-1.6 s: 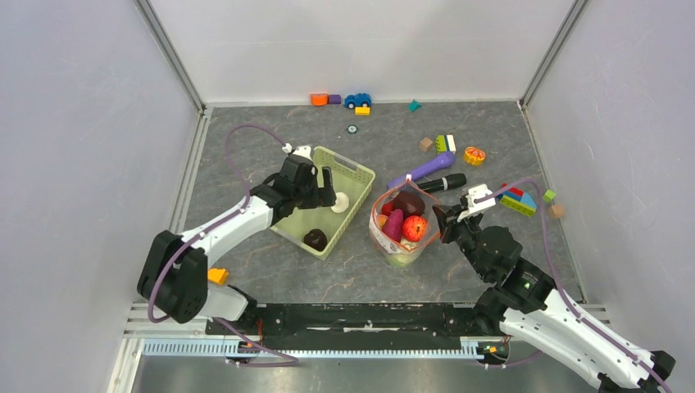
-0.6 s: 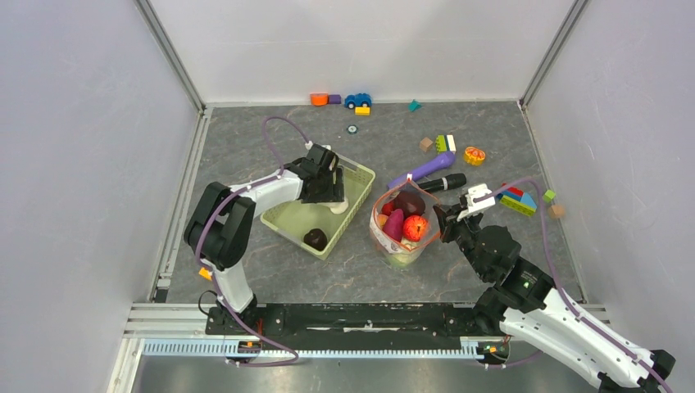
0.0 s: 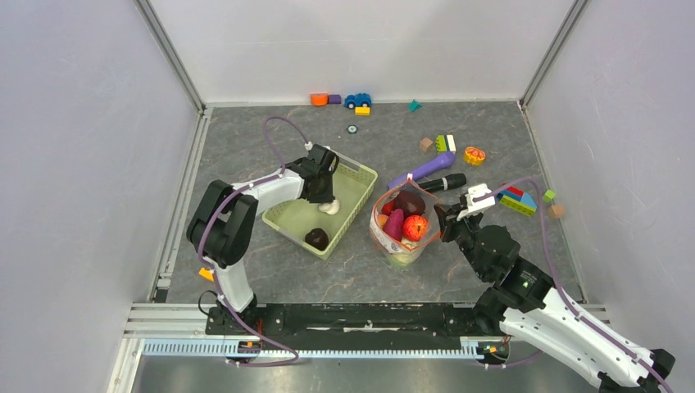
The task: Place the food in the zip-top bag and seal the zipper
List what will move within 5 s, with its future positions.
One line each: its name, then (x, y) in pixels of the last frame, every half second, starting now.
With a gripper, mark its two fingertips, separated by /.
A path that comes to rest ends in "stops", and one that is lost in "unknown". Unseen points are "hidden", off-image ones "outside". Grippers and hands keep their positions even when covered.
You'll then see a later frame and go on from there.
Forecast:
white garlic bulb: (330, 205) (327, 195) (325, 186) (331, 179) (370, 185) (411, 203) (412, 211) hidden (405, 210) stops
robot's left gripper: (325, 202)/(331, 201) (328, 200)/(328, 200) (322, 181)/(322, 181) (330, 172)/(330, 172) (372, 177)/(372, 177) (415, 195)/(416, 196) (406, 196)/(428, 213) (405, 196)/(427, 214) (376, 185)/(403, 201) (330, 182)/(362, 189) (297, 209)/(329, 209)

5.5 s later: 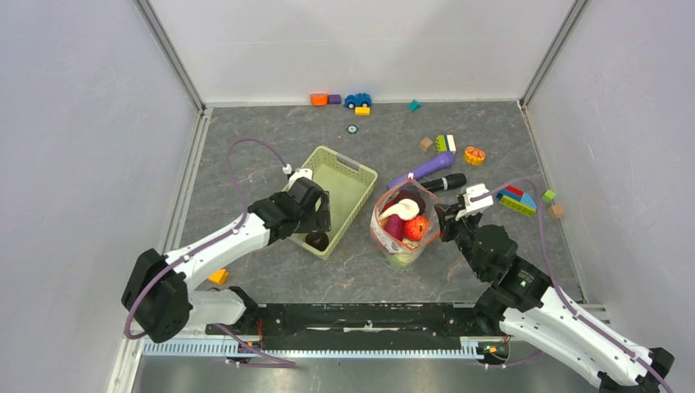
dark brown round fruit: (317, 239) (317, 242) (316, 246) (317, 246) (319, 245) (320, 247) (319, 248) (318, 233) (338, 205) (375, 206) (412, 207)
robot's left gripper: (295, 223)/(325, 222) (299, 232)/(329, 232) (312, 238)/(327, 238) (312, 235)/(326, 235) (308, 216)/(323, 216) (306, 242)/(330, 243) (315, 247)/(334, 248) (307, 229)/(327, 230) (332, 189)/(351, 191) (389, 185)/(405, 194) (402, 186)/(427, 203)

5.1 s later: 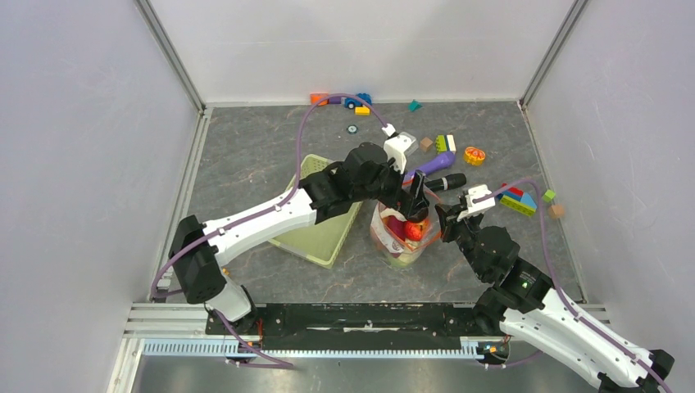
white garlic bulb: hidden (399, 212) (395, 211) (397, 213) (398, 214) (398, 214) (393, 216) (389, 218) (390, 220) (394, 226) (395, 240)
dark brown round fruit: (416, 207) (418, 202) (417, 201) (407, 200) (399, 199) (396, 200) (388, 200) (384, 201) (385, 202) (385, 208) (383, 214)
robot's left gripper: (403, 186)/(428, 203) (387, 183)/(413, 201) (319, 205)/(350, 212) (366, 226)/(389, 240) (405, 258)/(421, 276) (403, 249)/(420, 270) (319, 202)/(345, 216) (341, 186)/(355, 202) (367, 192)/(368, 201) (372, 194)/(372, 194) (376, 210)/(376, 210)
robot's right gripper: (437, 204)/(437, 204) (437, 204)/(437, 204) (436, 203)/(436, 203) (424, 201)/(424, 201) (411, 195)/(411, 195) (408, 192)/(408, 192) (402, 191)/(402, 191) (394, 191)/(394, 191) (394, 192)/(394, 192) (392, 196)/(404, 177) (390, 195)/(403, 167)

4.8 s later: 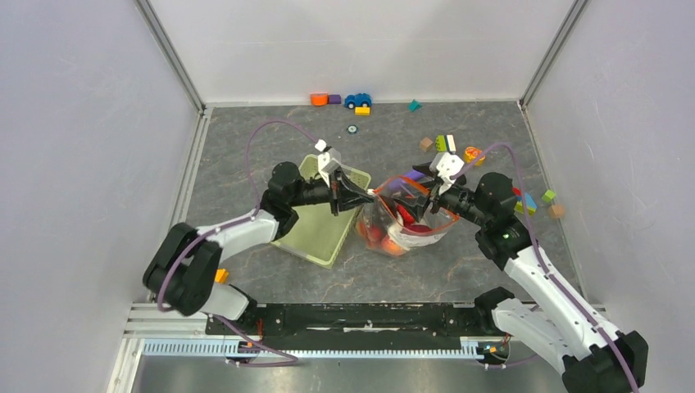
white garlic bulb: (395, 232) (394, 247) (394, 248) (393, 246) (391, 244) (387, 243) (383, 241) (379, 239) (377, 235) stops
dark brown round fruit: (383, 214) hidden hidden hidden hidden hidden (359, 228) (357, 225) (355, 223) stops
clear zip-top bag with orange zipper, holding toy food: (403, 219) (403, 233) (403, 236) (402, 237) (398, 238) (391, 237) (384, 237) (380, 236) stops
robot's left gripper: (374, 199)/(374, 199) (376, 218)/(376, 218) (372, 222)/(372, 222) (371, 223)/(371, 223) (361, 222)/(361, 222) (354, 218)/(354, 218) (345, 214)/(345, 214) (340, 211)/(340, 211) (337, 210)/(337, 210) stops
robot's right gripper: (394, 196)/(412, 167) (373, 225)/(378, 195) (367, 219)/(369, 210) (366, 219)/(366, 217) (368, 219)/(369, 217) (375, 218)/(375, 215) (385, 216)/(386, 215) (394, 218)/(396, 217) (407, 218)/(408, 216) (419, 216)/(421, 214) (432, 215)/(434, 214)

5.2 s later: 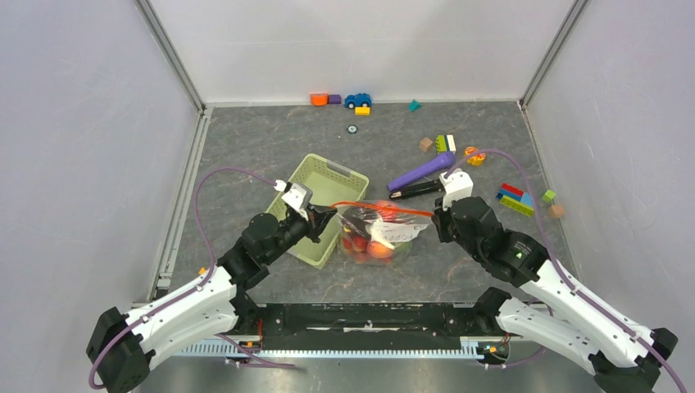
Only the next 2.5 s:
white garlic bulb: (378, 231) (379, 231) (386, 232) (398, 231) (420, 224) (437, 219)
dark brown round fruit: (354, 219) (356, 219) (363, 222) (375, 223) (399, 215) (414, 207)
clear zip-top bag with orange zipper, holding toy food: (379, 231) (381, 231) (387, 232) (397, 231) (415, 227) (430, 221)
robot's left gripper: (334, 207)/(334, 207) (336, 208)/(336, 208) (341, 208)/(341, 208) (329, 196)/(352, 214) (314, 193)/(338, 209) (304, 197)/(332, 207)
robot's right gripper: (436, 215)/(438, 215) (440, 216)/(442, 216) (445, 218)/(447, 218) (455, 219)/(457, 218) (488, 212)/(490, 212) (484, 212)/(515, 217)

